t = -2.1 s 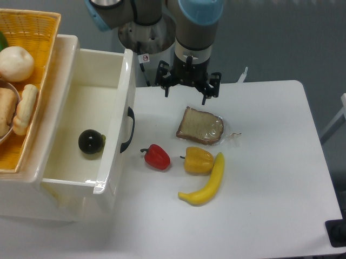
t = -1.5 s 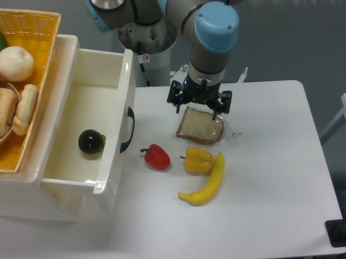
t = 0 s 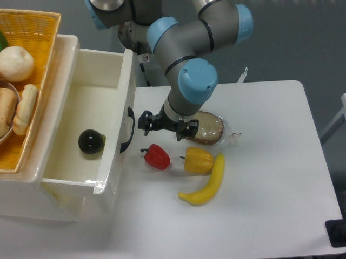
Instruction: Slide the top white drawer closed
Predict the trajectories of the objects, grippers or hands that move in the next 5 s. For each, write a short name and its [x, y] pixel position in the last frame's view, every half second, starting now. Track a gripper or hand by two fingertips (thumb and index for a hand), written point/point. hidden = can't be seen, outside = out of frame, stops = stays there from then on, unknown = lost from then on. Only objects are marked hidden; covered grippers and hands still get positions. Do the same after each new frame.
white drawer with black handle: [91, 122] [87, 122] [84, 122] [79, 121] [75, 120] [72, 120] [70, 120] stops
dark round mangosteen: [91, 142] [85, 141] [78, 141] [69, 139] hidden hidden hidden hidden hidden hidden hidden
gripper: [177, 138]/[147, 133] [169, 139]/[139, 133] [158, 140]/[128, 132] [146, 139]/[115, 130] [136, 138]/[105, 127] [130, 137]/[99, 126] [125, 137]/[94, 125] [154, 136]/[122, 127] [226, 125]/[195, 115] [259, 106]/[227, 100] [277, 93]/[244, 90]

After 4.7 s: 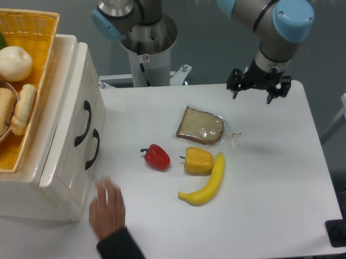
white drawer with black handle: [69, 120] [69, 120] [82, 121] [88, 122] [88, 122] [86, 122] [75, 121] [70, 120] stops
dark round mangosteen: hidden hidden [88, 141] [88, 141] [82, 129] [104, 126] [134, 141] [153, 156] [172, 161] [191, 162] [196, 163]
red bell pepper: [157, 157] [157, 157] [157, 157] [157, 157] [157, 157] [157, 157] [157, 157] [157, 157] [139, 159] [116, 162] [136, 153]
yellow bell pepper: [198, 160] [198, 160] [198, 160] [198, 160] [198, 160] [198, 160] [198, 160] [198, 160] [164, 183] [119, 213] [119, 214]
human hand: [94, 200]/[99, 182] [85, 163]/[78, 137] [106, 133]/[105, 103] [88, 139]/[88, 106] [65, 141]/[63, 111] [92, 119]/[101, 103] [124, 131]/[131, 118] [142, 150]/[143, 133] [160, 161]/[163, 141] [180, 170]/[187, 147] [164, 168]/[167, 142]
gripper: [267, 101]/[236, 96] [278, 93]/[245, 91] [287, 87]/[255, 86] [291, 87]/[259, 86] stops

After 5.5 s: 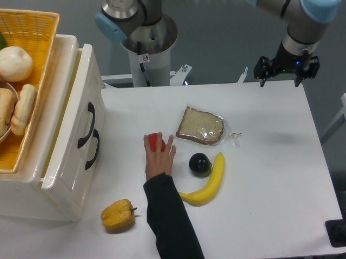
yellow bell pepper: [118, 215] [168, 210] [219, 206] [239, 190] stops
yellow banana: [208, 185] [208, 182] [208, 180] [207, 177] stops
human hand: [148, 165]/[146, 136] [171, 185]/[174, 164] [195, 205]/[203, 192] outside outside outside outside outside outside outside outside

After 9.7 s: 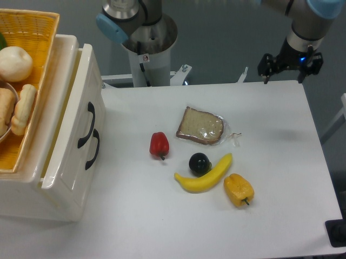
gripper: [298, 80]/[266, 81] [298, 80]/[266, 81] [298, 80]/[266, 81] [298, 80]/[266, 81] [299, 80]/[267, 81] [300, 79]/[269, 80] [300, 79]/[269, 80] [300, 81]/[268, 81] [298, 83]/[267, 83] [294, 90]/[263, 90] [287, 98]/[254, 96]

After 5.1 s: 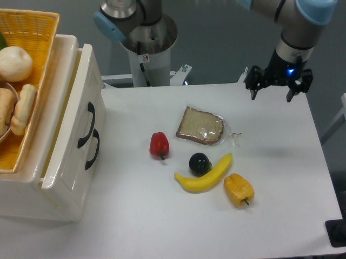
gripper: [285, 100]/[252, 98] [286, 101]/[253, 99] [284, 100]/[251, 98] [286, 99]/[252, 97] [287, 99]/[253, 97] [287, 99]/[253, 96] [287, 99]/[253, 97] [287, 100]/[253, 97] [286, 100]/[252, 98] [288, 99]/[254, 97] [293, 95]/[259, 94]

